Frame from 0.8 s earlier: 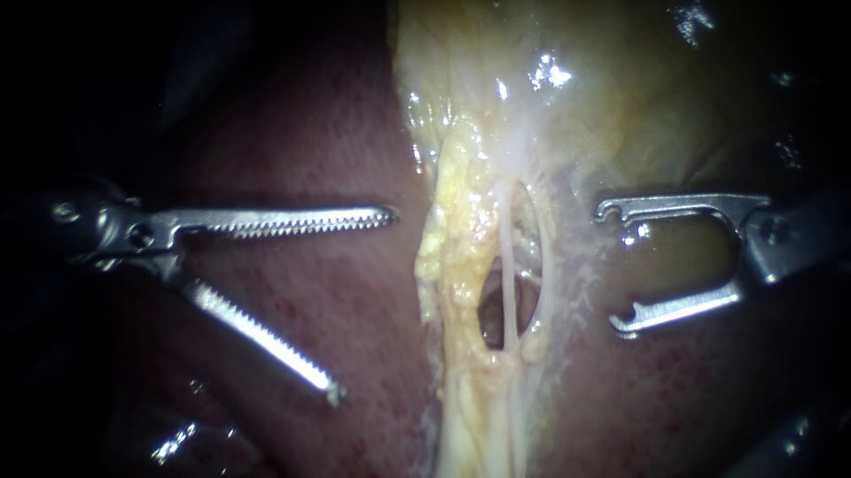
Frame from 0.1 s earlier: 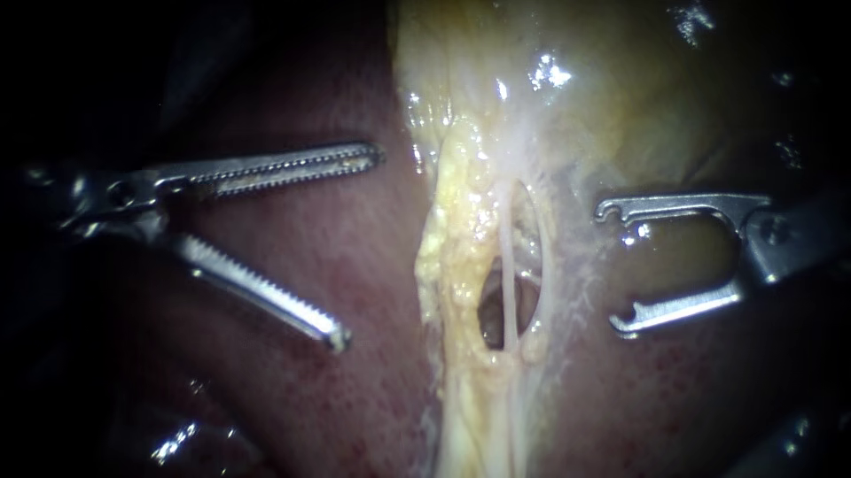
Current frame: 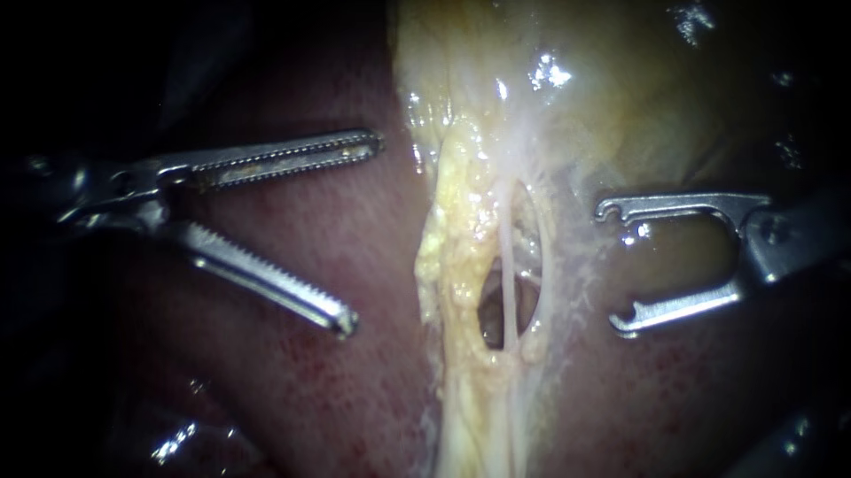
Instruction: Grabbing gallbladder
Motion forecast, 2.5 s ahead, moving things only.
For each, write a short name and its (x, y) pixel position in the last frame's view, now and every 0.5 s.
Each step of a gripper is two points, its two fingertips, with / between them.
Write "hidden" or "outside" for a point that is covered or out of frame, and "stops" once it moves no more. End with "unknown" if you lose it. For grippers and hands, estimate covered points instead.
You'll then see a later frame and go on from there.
left gripper: (380, 142)/(352, 327) (412, 143)/(408, 285) (443, 160)/(446, 257) (469, 174)/(476, 232) (471, 183)/(476, 218) (473, 190)/(476, 207)

